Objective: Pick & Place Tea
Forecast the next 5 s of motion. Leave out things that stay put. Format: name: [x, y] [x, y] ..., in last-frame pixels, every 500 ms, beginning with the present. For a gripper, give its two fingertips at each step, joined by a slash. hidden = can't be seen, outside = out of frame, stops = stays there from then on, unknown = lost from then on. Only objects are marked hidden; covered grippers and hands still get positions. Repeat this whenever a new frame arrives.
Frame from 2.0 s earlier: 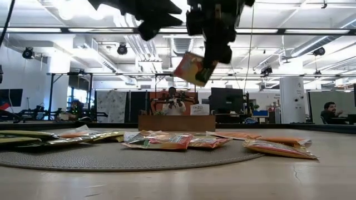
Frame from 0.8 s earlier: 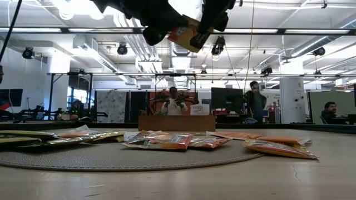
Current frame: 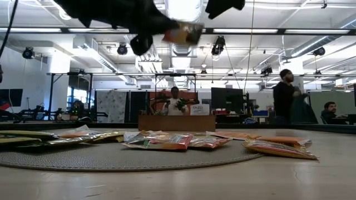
yellow and red tea packet: [183, 33] [157, 0] [158, 0] [164, 1] [170, 1] [174, 16] [172, 66] [166, 134] stops
robot's left gripper: [177, 25]/[177, 25] outside outside outside outside [166, 4]/[166, 4] [166, 35]/[167, 29] [158, 67]/[159, 66] [155, 124]/[158, 123] [154, 132]/[155, 129] [151, 131]/[153, 127]
robot's right gripper: [208, 12]/[210, 18] outside outside/[180, 0] outside/[193, 7] outside/[181, 5] [180, 0]/[181, 2] [188, 19]/[188, 19] [203, 36]/[203, 37] [192, 77]/[199, 86] [182, 87]/[190, 98] [165, 125]/[173, 133]

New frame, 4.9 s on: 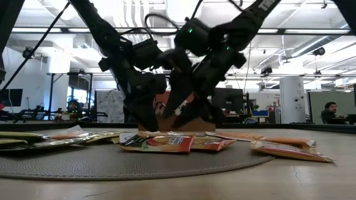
yellow and red tea packet: [165, 134] [162, 133] [161, 133] [159, 132] [160, 130] [162, 91] [158, 49] [155, 42] [156, 44] [158, 45] [160, 44]
glossy red-edged tea packet: [157, 143] [159, 144] [154, 143] [149, 143] stops
robot's left gripper: [153, 132]/[155, 129] [146, 129]/[147, 126] [154, 128]/[155, 124] [154, 126]/[154, 124] [153, 122]/[153, 121] [149, 87]/[149, 87] [144, 45]/[144, 45] [147, 45]/[147, 45] [147, 46]/[147, 46] [148, 43]/[148, 43] [153, 44]/[153, 44]
robot's right gripper: [164, 119]/[171, 127] [171, 132]/[179, 139] [169, 131]/[177, 138] [169, 132]/[177, 138] [167, 126]/[174, 133] [176, 70]/[182, 76] [173, 40]/[177, 48] [168, 37]/[172, 45] [168, 34]/[174, 48] [168, 33]/[172, 44] [169, 35]/[172, 43]

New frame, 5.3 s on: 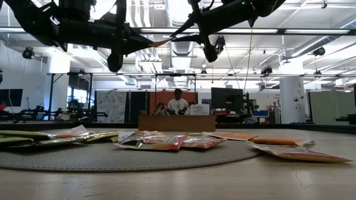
yellow and red tea packet: [161, 43] [162, 47] [180, 59] [182, 81] [182, 91] [181, 101] [180, 109] [180, 111] stops
robot's left gripper: [153, 43]/[153, 43] [152, 48]/[153, 44] [139, 60]/[142, 51] [121, 68]/[125, 60] [114, 71]/[118, 65] [113, 72]/[118, 66] [112, 72]/[117, 67] [112, 72]/[117, 67] [112, 72]/[117, 67] [111, 74]/[117, 68] [94, 97]/[98, 92]
robot's right gripper: [170, 38]/[171, 40] [172, 43]/[172, 43] [187, 55]/[187, 55] [185, 76]/[185, 76] [179, 92]/[179, 92] [181, 100]/[181, 100] [182, 103]/[182, 103] [181, 106]/[181, 106] [180, 107]/[180, 106] [176, 101]/[177, 99] [160, 70]/[163, 74]

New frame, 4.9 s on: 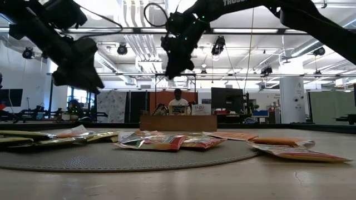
yellow and red tea packet: [112, 134] [112, 134] [112, 134] [122, 132] [127, 132] [127, 132] [149, 109] [171, 101] [179, 105] [179, 109] [181, 112]
round gray placemat: [125, 152] [125, 152] [125, 152] [145, 155] [157, 156] [157, 156] [155, 156] stops
glossy red-edged tea packet: [151, 142] [151, 142] [151, 142] [170, 144] [179, 146] stops
robot's left gripper: [97, 92]/[101, 87] [76, 120]/[78, 115] [76, 129]/[79, 125] [94, 140]/[98, 136] [104, 140]/[109, 135] [103, 141]/[108, 136] [102, 133]/[106, 127] [107, 127]/[112, 122] stops
robot's right gripper: [165, 76]/[168, 78] [140, 70]/[145, 76] [125, 101]/[133, 108] [133, 117]/[142, 124] [129, 121]/[138, 130] [131, 128]/[135, 132] [142, 106]/[142, 106] [177, 90]/[177, 90] [181, 99]/[181, 99] [180, 105]/[180, 105] [182, 108]/[182, 107]

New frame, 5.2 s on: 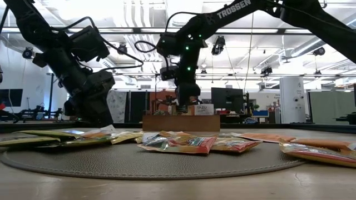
round gray placemat: [154, 156] [154, 156] [154, 156] [154, 156] [154, 156] [154, 156] [154, 156] [157, 155] [162, 154] [166, 153] [166, 153]
robot's left gripper: [105, 128]/[111, 123] [102, 120]/[107, 115] [97, 106]/[100, 101] [86, 103]/[90, 95] [11, 109]/[17, 101] outside outside [30, 151]/[37, 145] [82, 140]/[91, 135] [116, 112]/[124, 103] [92, 130]/[100, 127]
robot's right gripper: [180, 106]/[179, 103] [168, 87]/[170, 87] [174, 82]/[176, 86] [185, 79]/[188, 80] [219, 52]/[222, 55] [209, 48]/[212, 52] [205, 56]/[207, 58] [201, 63]/[204, 64] [200, 65]/[202, 66] [170, 55]/[173, 59] [147, 86]/[152, 91]

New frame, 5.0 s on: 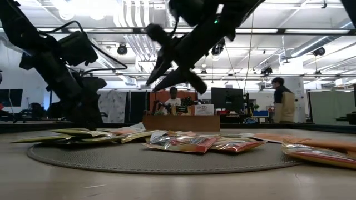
yellow and red tea packet: [111, 132] [111, 131] [111, 131] [111, 131] [114, 122] [132, 116] [146, 97] [152, 86] [154, 88] [152, 86] [151, 84]
robot's left gripper: [92, 130]/[100, 127] [90, 133]/[98, 128] [96, 130]/[104, 124] [100, 127]/[108, 121] [101, 126]/[109, 119] [112, 106]/[118, 98] [128, 93]/[132, 85] [133, 86]/[135, 78] [134, 85]/[136, 77] [138, 81]/[139, 73] [145, 87]/[145, 79]
robot's right gripper: [147, 86]/[152, 91] [124, 110]/[129, 115] [121, 127]/[126, 131] [120, 127]/[123, 130] [123, 117]/[123, 117] [149, 103]/[149, 103] [138, 81]/[138, 81] [140, 71]/[140, 71] [144, 74]/[144, 74] [142, 72]/[142, 72] [140, 70]/[140, 70]

